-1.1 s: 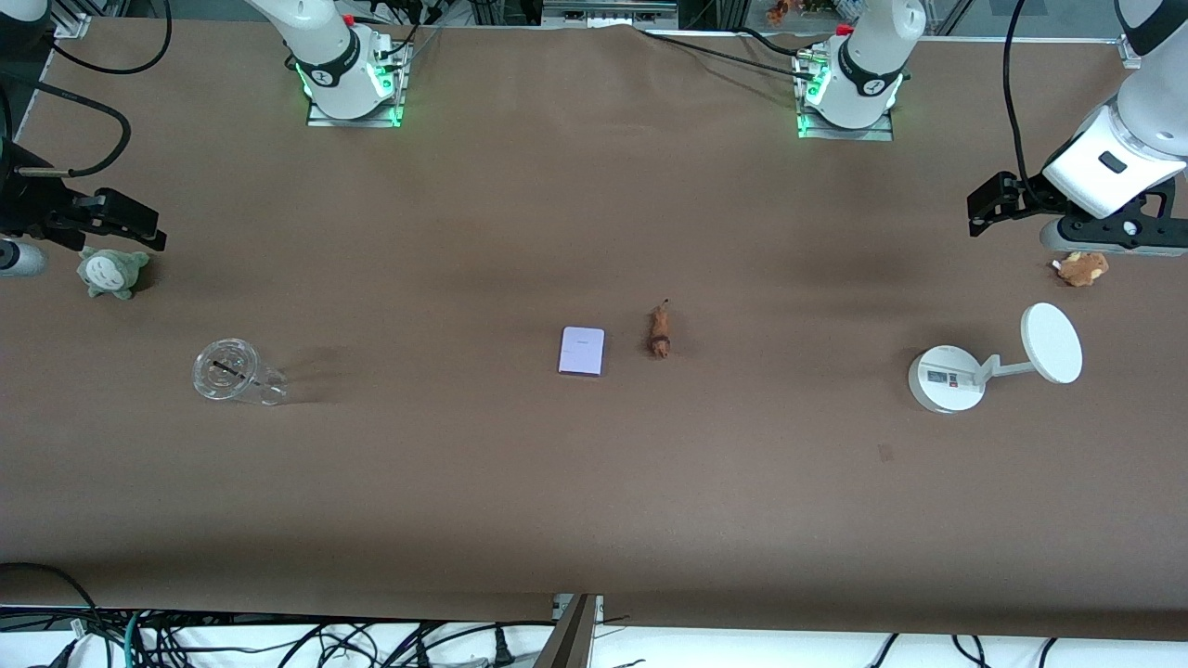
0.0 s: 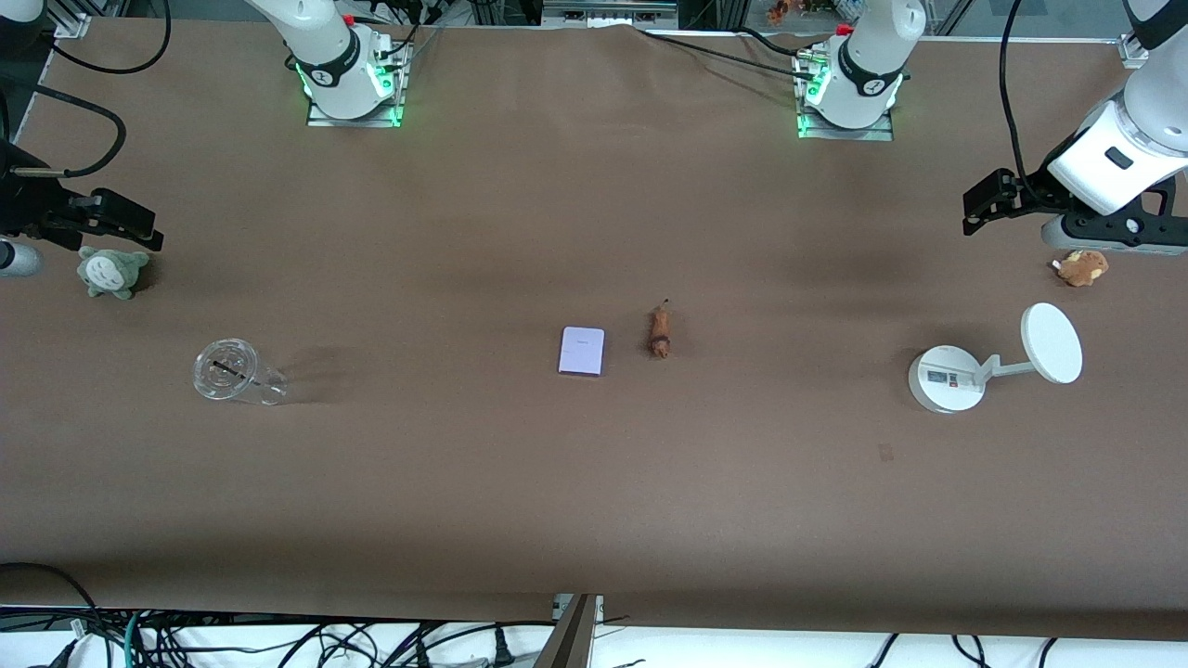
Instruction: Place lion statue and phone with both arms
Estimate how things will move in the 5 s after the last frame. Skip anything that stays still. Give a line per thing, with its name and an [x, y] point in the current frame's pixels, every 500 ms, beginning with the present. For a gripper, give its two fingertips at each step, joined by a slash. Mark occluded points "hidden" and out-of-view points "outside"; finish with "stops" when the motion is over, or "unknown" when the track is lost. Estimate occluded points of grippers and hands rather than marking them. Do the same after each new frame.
robot's left gripper: [966, 229]/[1039, 235] [962, 229]/[1034, 236] [924, 245]/[990, 252] [803, 299]/[859, 312] [659, 319]/[709, 328] [632, 326]/[679, 336] [642, 333]/[669, 339] [665, 336]/[683, 340] [798, 363]/[818, 366] [873, 374]/[893, 377] [867, 378]/[886, 380]
robot's right gripper: [83, 243]/[156, 244] [83, 243]/[156, 244] [84, 244]/[157, 244] [116, 275]/[186, 275] [162, 291]/[230, 286] [189, 309]/[256, 306] [290, 354]/[351, 355] [372, 369]/[428, 371] [468, 361]/[520, 369] [545, 344]/[593, 351] [559, 342]/[606, 348]

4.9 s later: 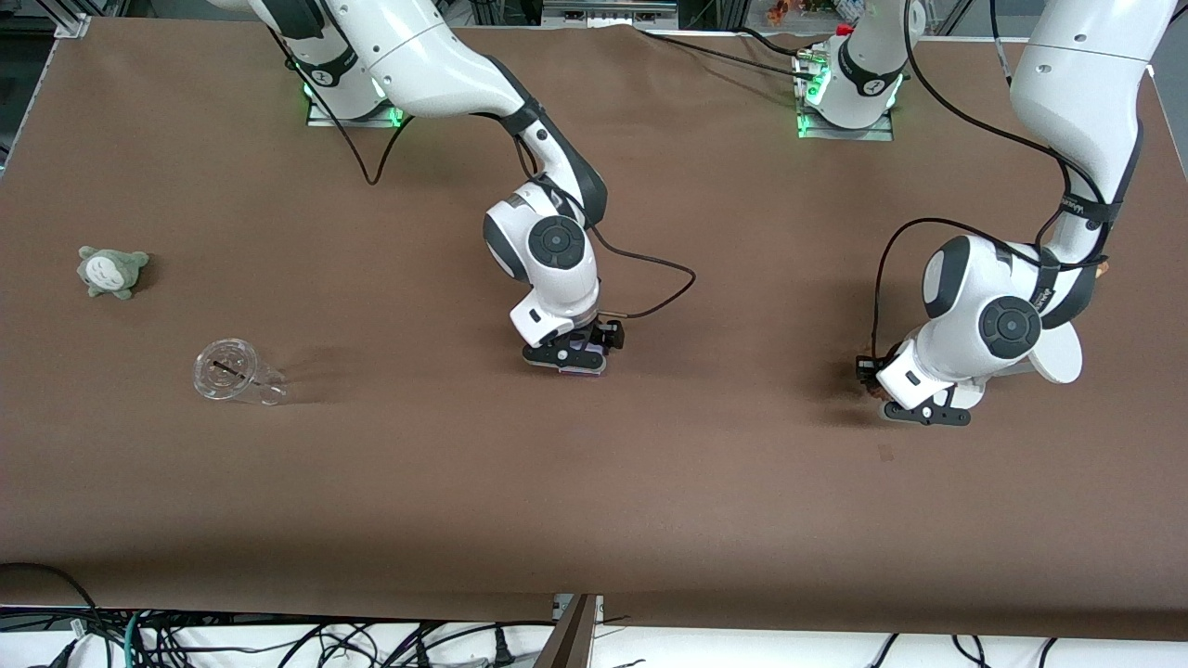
lavender folded phone: [581, 351] [581, 351] [555, 359] [486, 381] [418, 403] [378, 407] [362, 399] [345, 390] stops
robot's left gripper: [863, 378]/[882, 380] [871, 379]/[892, 381] [867, 377]/[919, 382] [913, 352]/[977, 357] [999, 325]/[1081, 326] [999, 291]/[1076, 290] [992, 276]/[1068, 274] [974, 270]/[1051, 274] [980, 265]/[1058, 269] [992, 265]/[1070, 269] [990, 265]/[1069, 269]
robot's right gripper: [557, 343]/[605, 350] [561, 341]/[608, 347] [562, 346]/[606, 351] [552, 362]/[593, 366] [414, 395]/[460, 398] [322, 396]/[367, 398] [319, 388]/[362, 389] [316, 386]/[365, 388] [271, 387]/[329, 382] [155, 347]/[225, 341] [88, 290]/[164, 284]

